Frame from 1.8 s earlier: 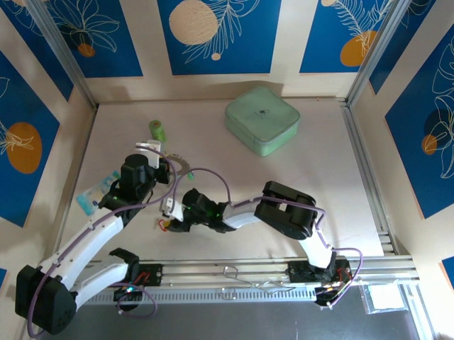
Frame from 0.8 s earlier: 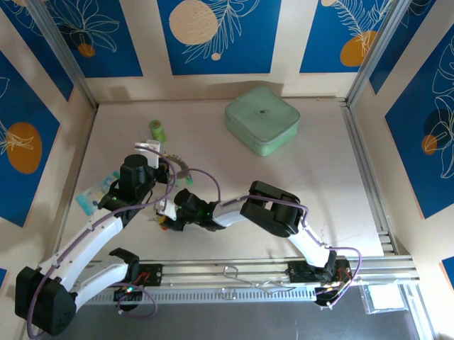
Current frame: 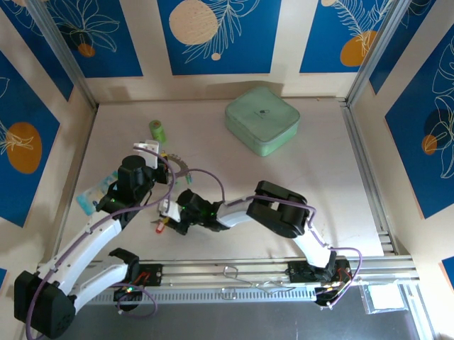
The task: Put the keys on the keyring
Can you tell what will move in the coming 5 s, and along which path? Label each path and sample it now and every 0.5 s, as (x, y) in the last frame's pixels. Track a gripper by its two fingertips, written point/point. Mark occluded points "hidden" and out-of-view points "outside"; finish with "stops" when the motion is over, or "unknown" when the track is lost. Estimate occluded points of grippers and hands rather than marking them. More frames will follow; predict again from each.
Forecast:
large metal keyring with tagged keys: (174, 171) (182, 173) (187, 175) stops
key with red tag: (158, 225) (196, 227) (220, 228) (222, 228) (222, 229) (222, 229) (222, 229) (222, 229) (222, 229) (222, 229) (223, 223)
robot's left gripper: (163, 155)/(163, 155) (172, 159)/(173, 159) (181, 162)/(181, 162) (181, 163)/(181, 163) (181, 163)/(181, 163) (182, 163)/(182, 163) stops
robot's right gripper: (165, 220)/(166, 220) (209, 229)/(209, 228) (228, 228)/(228, 228) (227, 234)/(227, 233) (225, 234)/(228, 232) (226, 233)/(231, 227) (223, 233)/(226, 228) (224, 234)/(226, 230) (225, 233)/(227, 231) (226, 232)/(226, 232) (226, 227)/(226, 227)

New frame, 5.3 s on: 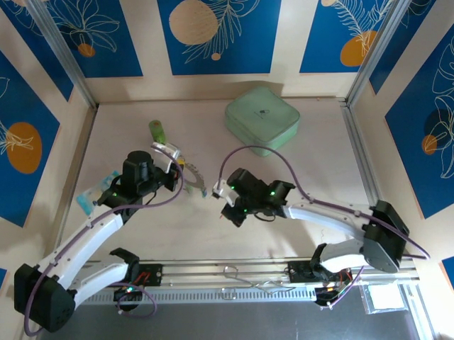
large metal keyring with tagged keys: (189, 177) (194, 188) (208, 205) (216, 213) (218, 210) (218, 210) (218, 210) (217, 210) (220, 211) (223, 212) (226, 213)
key with red tag: (225, 214) (233, 191) (226, 195) (224, 206) (222, 206) (221, 206) (221, 206) (218, 206) (220, 206) (224, 206) (227, 206)
robot's left gripper: (183, 163)/(183, 163) (189, 174)/(190, 174) (206, 195)/(206, 195) (212, 198)/(213, 199) (213, 198)/(213, 198) (213, 198)/(213, 198) (213, 198)/(213, 198) (212, 197)/(212, 197) (212, 195)/(212, 195) (215, 200)/(215, 200) (221, 201)/(221, 202)
robot's right gripper: (225, 211)/(226, 211) (232, 187)/(232, 187) (226, 187)/(226, 186) (223, 193)/(223, 192) (223, 192)/(223, 192) (222, 191)/(222, 190) (220, 192)/(220, 192) (219, 194)/(219, 194) (219, 199)/(219, 194) (231, 198)/(232, 192) (225, 203)/(226, 198)

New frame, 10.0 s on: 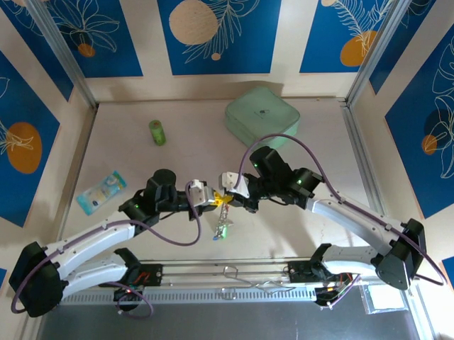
robot's right gripper: (225, 200)/(225, 199) (232, 204)/(234, 195) (229, 205)/(231, 196) (229, 203)/(229, 199) (230, 201)/(230, 201) (236, 202)/(237, 195) (230, 203)/(231, 196) (228, 202)/(228, 201) (229, 201)/(229, 200) (227, 204)/(227, 203) (231, 205)/(231, 196)

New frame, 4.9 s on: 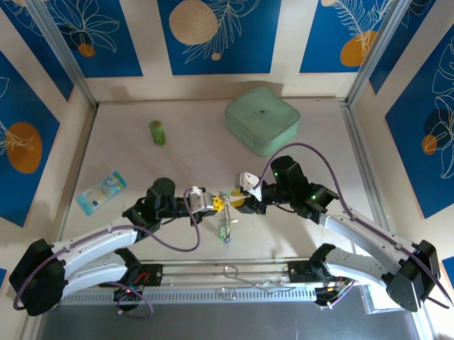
robot's left gripper: (223, 205)/(223, 205) (225, 200)/(225, 201) (223, 196)/(224, 203) (222, 205)/(222, 205) (223, 205)/(223, 205) (223, 204)/(223, 204) (223, 204)/(223, 204) (223, 204)/(224, 205) (225, 205)/(225, 205) (226, 204)/(226, 205) (225, 197)/(226, 202)
robot's right gripper: (232, 203)/(233, 194) (228, 200)/(228, 199) (228, 202)/(228, 201) (226, 204)/(226, 203) (230, 208)/(231, 200) stops

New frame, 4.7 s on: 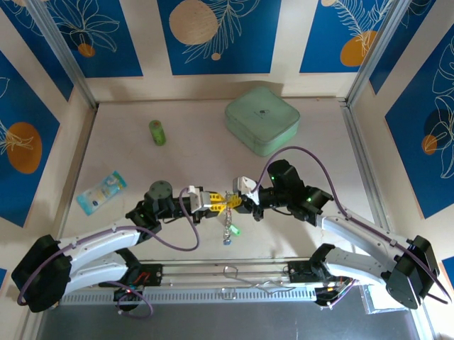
robot's right gripper: (229, 204)/(229, 204) (229, 203)/(229, 203) (232, 203)/(233, 196) (237, 203)/(239, 195) (234, 204)/(235, 198) (234, 201)/(234, 200) (234, 203)/(234, 202) (234, 205)/(235, 199) (231, 203)/(231, 203) (232, 203)/(232, 202) (232, 204)/(233, 197)

